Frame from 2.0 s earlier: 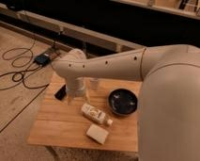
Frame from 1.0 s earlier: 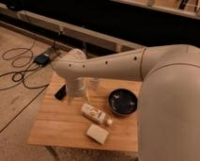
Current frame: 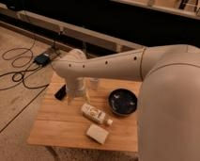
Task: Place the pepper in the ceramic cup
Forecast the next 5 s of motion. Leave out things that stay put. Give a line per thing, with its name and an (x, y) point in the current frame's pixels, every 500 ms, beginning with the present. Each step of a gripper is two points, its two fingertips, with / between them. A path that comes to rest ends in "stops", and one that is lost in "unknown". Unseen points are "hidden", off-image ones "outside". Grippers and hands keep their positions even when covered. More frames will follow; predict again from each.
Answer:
robot's right gripper: (70, 106)/(90, 104) (70, 106)/(90, 104) (70, 106)/(90, 104) (64, 100)/(83, 96) (62, 93)/(78, 88) (64, 88)/(79, 82) (66, 84)/(80, 79) (65, 84)/(79, 79) (65, 84)/(78, 79) (66, 85)/(78, 80) (69, 85)/(77, 81)

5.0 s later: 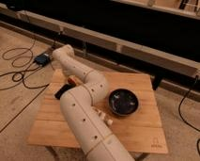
red pepper: (72, 83) (73, 81) (72, 78) (72, 72) (75, 70) (81, 69) (87, 68) (91, 69) (95, 70) (95, 71) (95, 73)
black smartphone: (63, 92) (62, 82) (59, 86) stops
robot's right gripper: (69, 85)/(77, 81) (73, 82)/(74, 82) (71, 78)/(72, 78) (70, 72)/(71, 72) (73, 69)/(74, 69) (80, 66)/(81, 66) (86, 65)/(87, 65) (90, 65)/(91, 65) (94, 67)/(95, 66) (89, 69)/(100, 67) (85, 69)/(103, 66)

